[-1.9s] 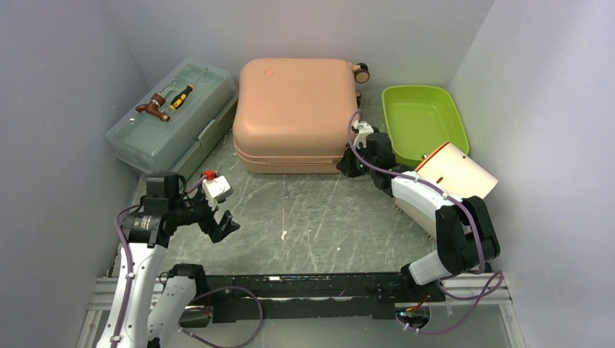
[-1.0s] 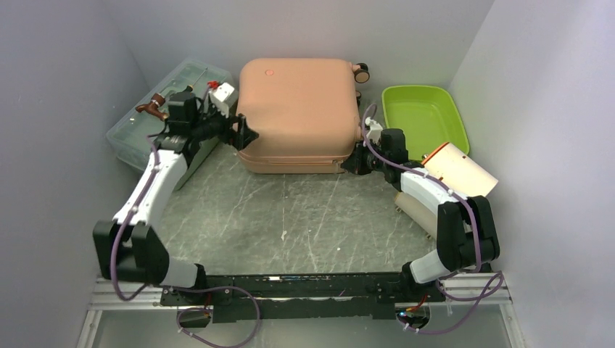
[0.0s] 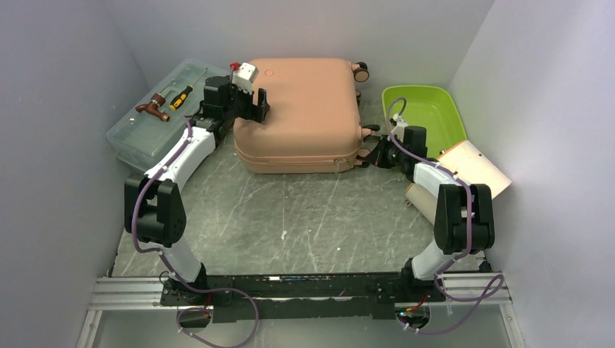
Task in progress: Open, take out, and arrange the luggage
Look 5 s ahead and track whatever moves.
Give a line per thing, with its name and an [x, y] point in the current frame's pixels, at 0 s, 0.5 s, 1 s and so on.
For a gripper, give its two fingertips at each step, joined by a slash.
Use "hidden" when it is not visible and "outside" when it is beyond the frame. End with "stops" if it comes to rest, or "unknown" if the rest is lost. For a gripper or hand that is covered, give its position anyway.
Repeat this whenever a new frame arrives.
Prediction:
pink hard-shell suitcase: [299, 115] [299, 115] [299, 115] [297, 115] [294, 114] [294, 114] [291, 115] [286, 118] [284, 120] stops
left gripper: [267, 110]/[263, 89] [265, 111]/[262, 91] [262, 116]/[259, 95] [261, 119]/[258, 98] [261, 121]/[258, 100] [260, 123]/[258, 102] [261, 123]/[258, 102] [262, 123]/[258, 102] [262, 124]/[258, 102] [263, 126]/[258, 104] [269, 146]/[262, 126]
right gripper: [364, 162]/[366, 159] [367, 160]/[368, 155] [371, 154]/[371, 147] [360, 150]/[359, 143] [364, 139]/[362, 132] [379, 120]/[377, 113] [358, 132]/[357, 125] [349, 154]/[347, 144] [349, 173]/[347, 156] [341, 172]/[342, 161] [316, 221]/[335, 220]

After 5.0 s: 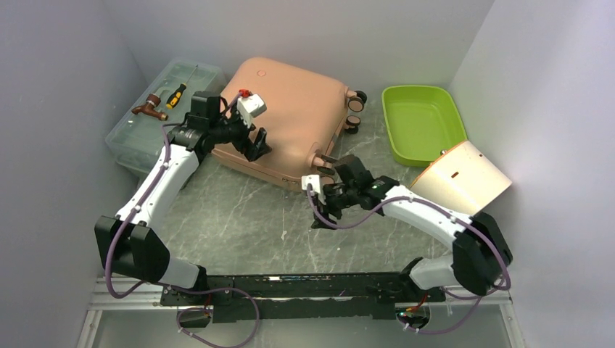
left gripper: [270, 149]/[262, 129] [269, 154]/[262, 133] [270, 155]/[263, 135] [279, 146]/[273, 126] [286, 140]/[280, 120] [286, 140]/[281, 120] [286, 138]/[281, 119] [286, 127]/[283, 109] [286, 114]/[284, 97] [283, 114]/[283, 98] [281, 114]/[281, 99]
right gripper: [313, 227]/[333, 227] [328, 199]/[327, 191] [333, 184]/[324, 171] [336, 184]/[329, 171] [334, 185]/[327, 171] [330, 184]/[324, 167] [330, 179]/[324, 164] [335, 176]/[331, 164] [342, 173]/[340, 164] [345, 164]/[346, 158] [349, 156]/[351, 151]

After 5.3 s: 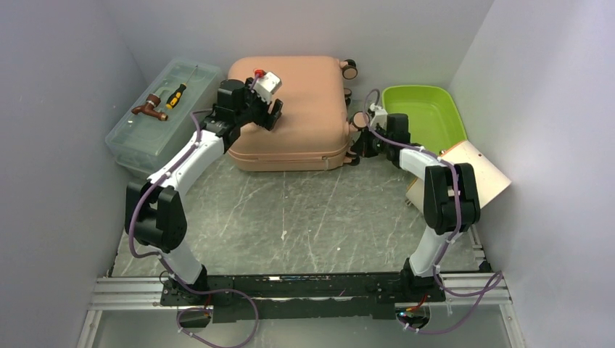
pink hard-shell suitcase: [288, 113] [288, 113] [288, 113] [288, 114] [289, 117] [292, 126] [294, 128] [297, 133] stops
left gripper: [280, 115]/[280, 100] [300, 127]/[298, 109] [350, 129]/[350, 112] [360, 147]/[368, 134] [350, 152]/[362, 141] [341, 169]/[353, 158] [337, 177]/[348, 165] [324, 190]/[335, 177] [279, 243]/[297, 222] [285, 225]/[295, 202] [309, 219]/[321, 199]
right gripper: [351, 151]/[353, 146] [352, 149]/[353, 145] [351, 149]/[353, 145] [353, 150]/[355, 146] [352, 156]/[354, 152] [349, 168]/[352, 163] [362, 153]/[364, 148] [368, 152]/[369, 147] [371, 150]/[373, 145] stops

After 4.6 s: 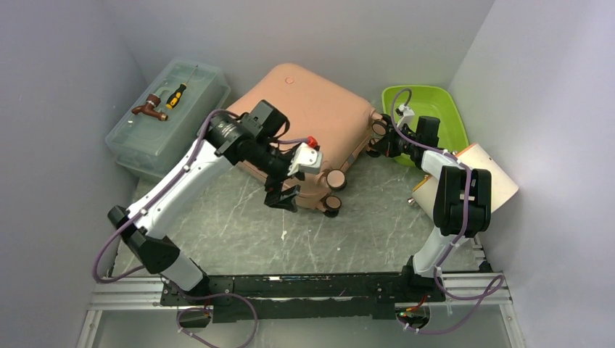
pink hard-shell suitcase: [298, 134] [298, 134] [298, 134] [298, 134] [298, 134] [298, 134] [293, 136] [285, 138] [277, 140] stops
left gripper: [294, 211]/[299, 188] [315, 222]/[330, 203] [324, 203]/[338, 190] [326, 202]/[339, 191] [327, 207]/[339, 196] [326, 207]/[338, 197] [313, 213]/[326, 199] [301, 217]/[315, 203] [291, 221]/[304, 207] [287, 223]/[301, 208] [280, 221]/[293, 207]
right gripper: [372, 149]/[374, 144] [372, 149]/[374, 144] [372, 149]/[374, 144] [372, 149]/[374, 144] [372, 149]/[374, 144] [372, 149]/[374, 144] [370, 152]/[372, 147] [363, 155]/[366, 147] [356, 156]/[359, 146] [355, 153]/[360, 140] [359, 148]/[363, 133]

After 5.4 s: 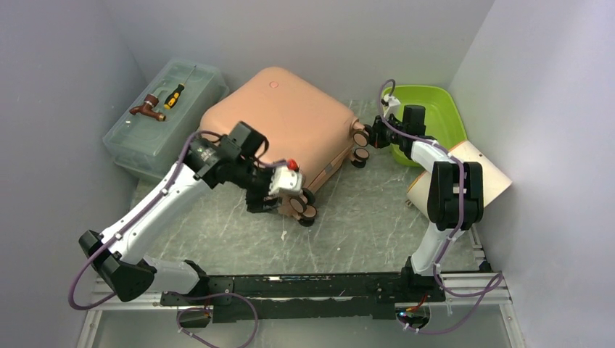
pink hard-shell suitcase: [278, 140] [282, 140] [282, 140] [287, 142] [292, 146] [296, 149] [300, 153] [305, 156] [300, 161] [289, 166] [283, 168]
left gripper: [272, 211]/[281, 195] [264, 131]/[282, 107] [256, 89]/[267, 62] [259, 78]/[270, 63] [262, 84]/[275, 70] [266, 91]/[279, 76] [269, 97]/[284, 82] [272, 104]/[288, 89] [258, 130]/[265, 114] [236, 164]/[227, 147] [232, 159]/[228, 144]
right gripper: [369, 142]/[368, 131] [369, 140]/[368, 129] [369, 141]/[368, 128] [372, 147]/[369, 133] [373, 140]/[370, 128] [374, 134]/[371, 122] [375, 127]/[372, 117] [376, 120]/[372, 111] [371, 128]/[366, 119] [362, 145]/[356, 134] [358, 155]/[351, 142]

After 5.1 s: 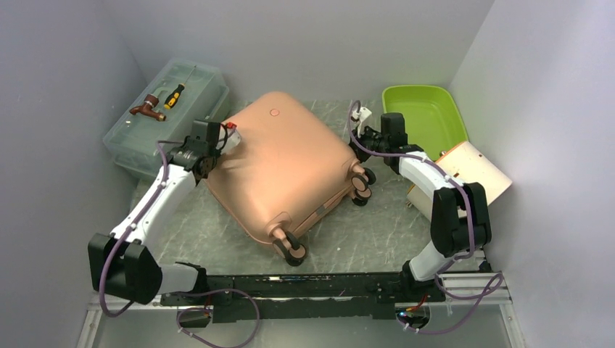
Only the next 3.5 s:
pink hard-shell suitcase: [282, 168] [284, 173] [287, 179] [290, 184] [293, 189] [295, 194] [298, 199] [300, 203]
left gripper: [231, 158]/[229, 143] [245, 153]/[245, 140] [260, 149]/[261, 136] [274, 144]/[278, 132] [289, 140]/[294, 129] [303, 135]/[310, 125] [318, 131]/[326, 122] [328, 128]/[337, 119]
right gripper: [357, 158]/[350, 144] [359, 156]/[351, 143] [361, 154]/[353, 141] [363, 152]/[355, 139] [365, 150]/[356, 138] [367, 148]/[358, 136] stops

